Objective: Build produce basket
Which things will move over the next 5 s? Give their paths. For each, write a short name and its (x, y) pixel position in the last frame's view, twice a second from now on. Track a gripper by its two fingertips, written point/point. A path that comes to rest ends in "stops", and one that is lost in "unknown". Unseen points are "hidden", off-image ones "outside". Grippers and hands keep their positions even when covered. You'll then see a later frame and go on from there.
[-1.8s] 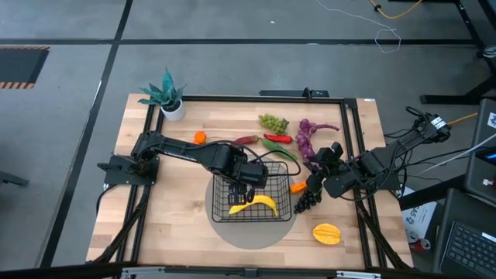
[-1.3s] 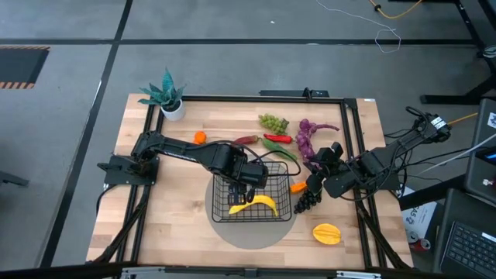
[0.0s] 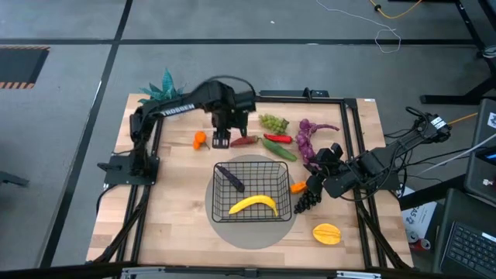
dark red okra pod: (245, 141) (245, 141) (245, 141) (245, 141) (245, 141) (247, 140) (255, 128) (261, 133) (260, 169) (259, 188) (252, 188)
robot's left gripper: (225, 128)/(224, 137) (237, 129)/(238, 136) (241, 133)/(242, 141) (243, 136)/(244, 143) (239, 140)/(240, 147) (234, 141)/(236, 147) (242, 137)/(242, 139) (258, 129)/(259, 131) (251, 167)/(250, 169) (250, 181)/(249, 185) (249, 178)/(249, 186)

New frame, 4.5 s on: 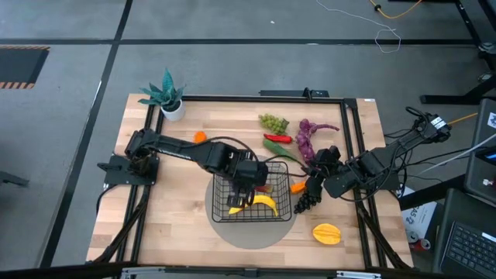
dark red okra pod: (259, 188) (252, 188) (248, 188) stops
orange fruit cluster: (199, 140) (199, 140) (199, 140) (199, 140) (199, 140) (199, 140) (198, 140) (210, 131) (225, 119) hidden hidden
robot's left gripper: (250, 181)/(249, 185) (249, 178)/(249, 186) (248, 170)/(249, 179) (229, 151)/(230, 160) (218, 118)/(221, 127) (203, 113)/(207, 119) (183, 132)/(188, 138) (197, 142)/(201, 147) (216, 123)/(219, 129) (228, 120)/(229, 127) (227, 116)/(227, 123)

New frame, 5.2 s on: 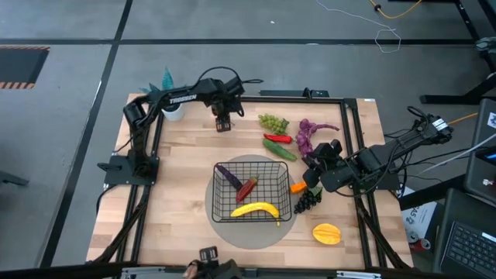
orange fruit cluster: hidden (195, 140) (194, 140) (194, 140) (192, 142) (190, 144) (187, 143) (190, 127) (215, 127) (235, 149) (255, 171)
robot's left gripper: (224, 115)/(225, 121) (224, 122)/(226, 129) (200, 129)/(202, 136) (199, 132)/(201, 138) (195, 138)/(196, 145) (193, 141)/(194, 148) (192, 142)/(192, 142) (197, 120)/(197, 120) (235, 118)/(235, 118) (268, 159)/(268, 159) (267, 165)/(268, 169)
robot's right gripper: (302, 159)/(306, 154) (302, 159)/(306, 155) (302, 162)/(306, 157) (301, 172)/(305, 167) (301, 173)/(305, 168) (301, 173)/(305, 168) (301, 171)/(305, 167) (301, 171)/(305, 166) stops

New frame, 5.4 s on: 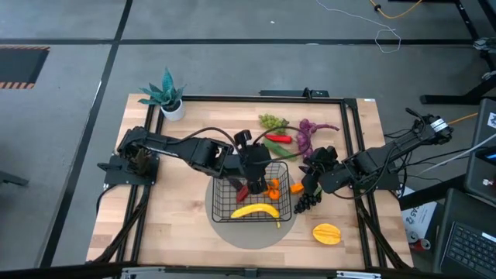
robot's left gripper: (267, 154)/(269, 161) (266, 154)/(268, 162) (214, 145)/(216, 153) (200, 140)/(202, 147) (199, 143)/(199, 148) (199, 155)/(198, 160) (200, 157)/(200, 163) stops
robot's right gripper: (299, 168)/(303, 163) (299, 166)/(303, 162) (299, 166)/(303, 162) (299, 163)/(303, 158) (299, 160)/(303, 155) (299, 160)/(303, 155) (299, 160)/(303, 155) (299, 160)/(303, 155) (299, 161)/(303, 156) (299, 159)/(303, 155) (289, 142)/(293, 138)

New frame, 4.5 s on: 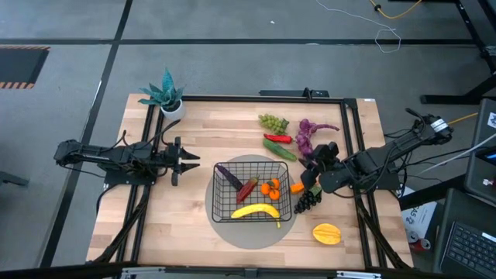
robot's right gripper: (299, 159)/(303, 155) (289, 142)/(293, 138) (286, 127)/(290, 122) (287, 137)/(289, 132) (285, 141)/(287, 136) (282, 143)/(284, 138) (277, 141)/(279, 136) (284, 143)/(286, 139) (285, 142)/(288, 138) (284, 143)/(288, 137) (284, 146)/(288, 139)

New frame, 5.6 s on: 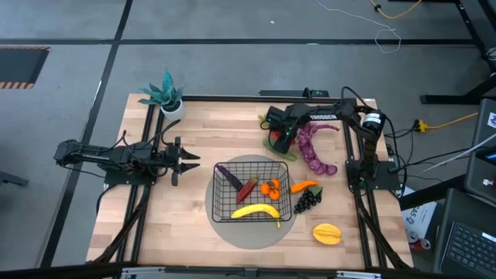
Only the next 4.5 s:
red chili pepper: (284, 137) (268, 129) (254, 141) (246, 167) (252, 166) (251, 169) (245, 177) (242, 185) (242, 195) (244, 201)
robot's right gripper: (285, 142)/(286, 138) (273, 135)/(275, 131) (246, 135)/(247, 129) (248, 174)/(247, 169) (264, 169)/(265, 163) (259, 173)/(260, 167) (254, 182)/(253, 175) (251, 190)/(249, 183) (251, 194)/(250, 184) (271, 153)/(274, 142)

